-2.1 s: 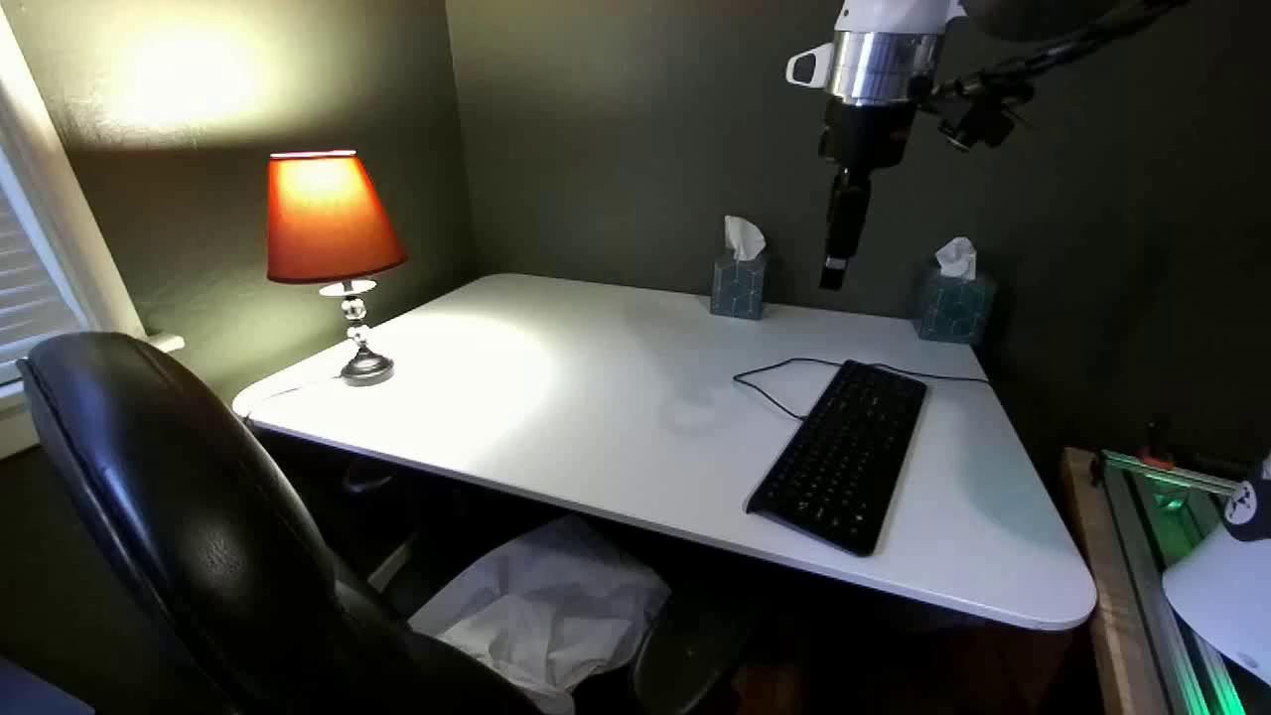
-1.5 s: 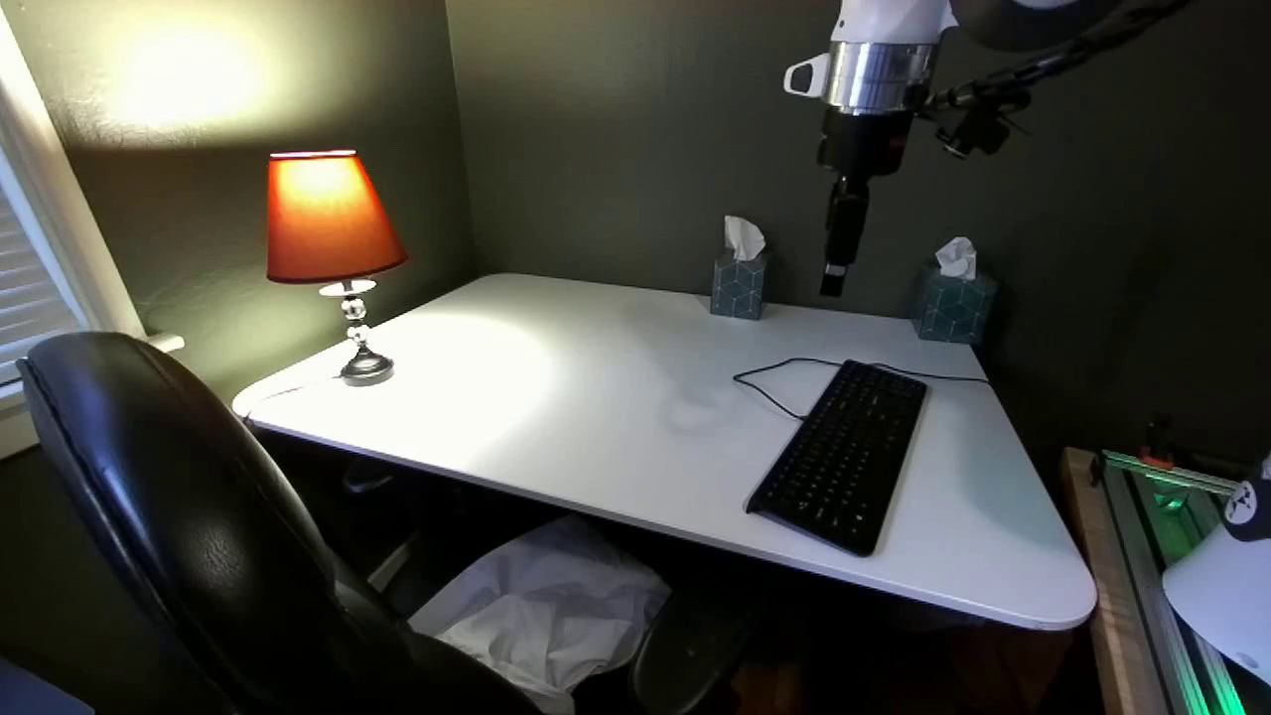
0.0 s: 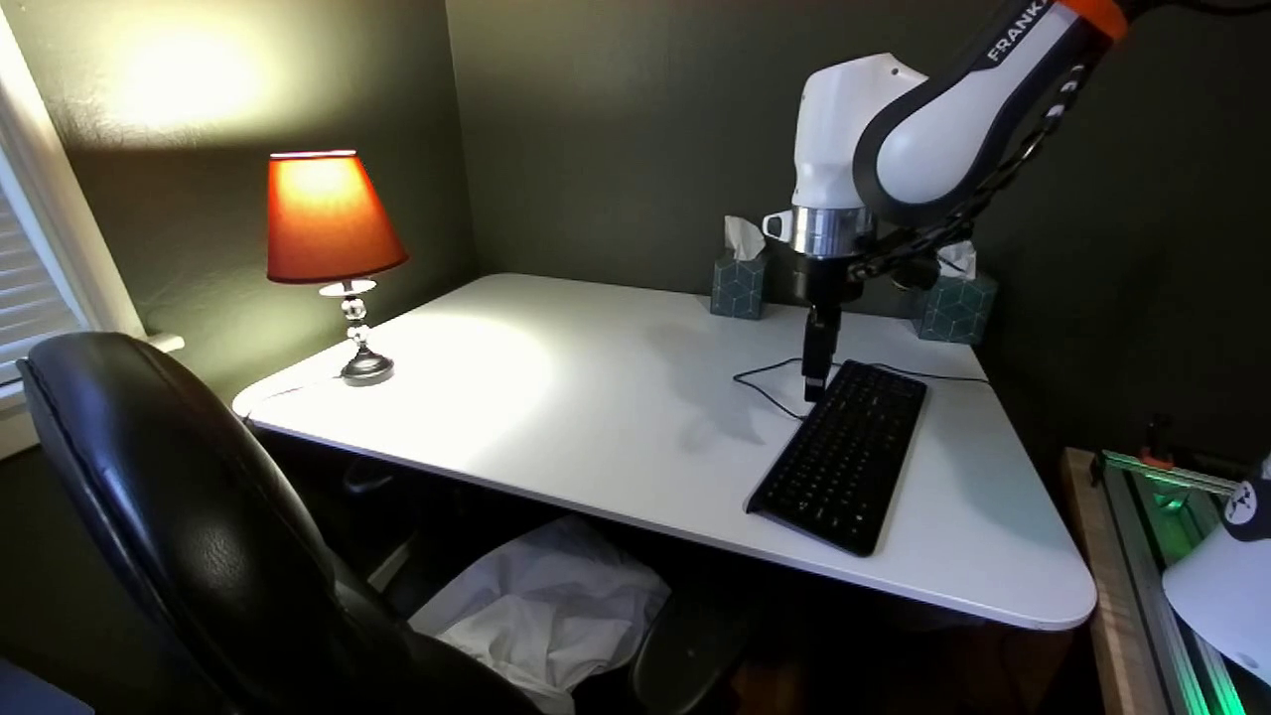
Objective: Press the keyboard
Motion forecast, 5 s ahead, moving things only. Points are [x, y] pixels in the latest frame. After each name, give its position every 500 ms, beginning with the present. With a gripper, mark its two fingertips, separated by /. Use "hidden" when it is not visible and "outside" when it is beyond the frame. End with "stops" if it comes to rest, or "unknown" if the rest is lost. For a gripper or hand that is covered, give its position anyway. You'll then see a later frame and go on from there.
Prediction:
gripper: [821, 366]/[814, 399] [820, 396]/[817, 414] [817, 413]/[817, 413] [815, 417]/[815, 417] [816, 424]/[816, 424] [819, 430]/[819, 430] [818, 434]/[818, 434] stops

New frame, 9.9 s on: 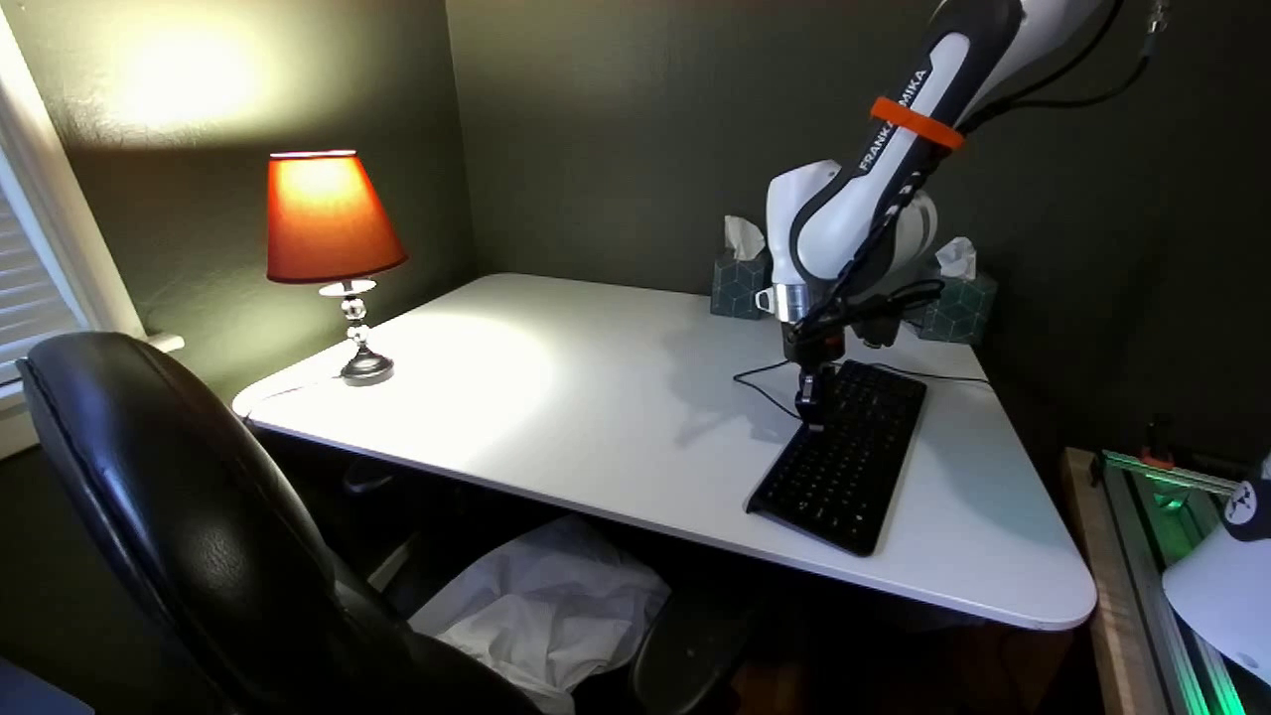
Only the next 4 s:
gripper: [821, 443]/[821, 444] [820, 444]/[820, 444] [820, 444]/[820, 444] [819, 443]/[819, 443] [815, 433]/[814, 435] [817, 412]/[808, 430] [823, 389]/[808, 415] [834, 375]/[817, 402] [845, 359]/[828, 388]

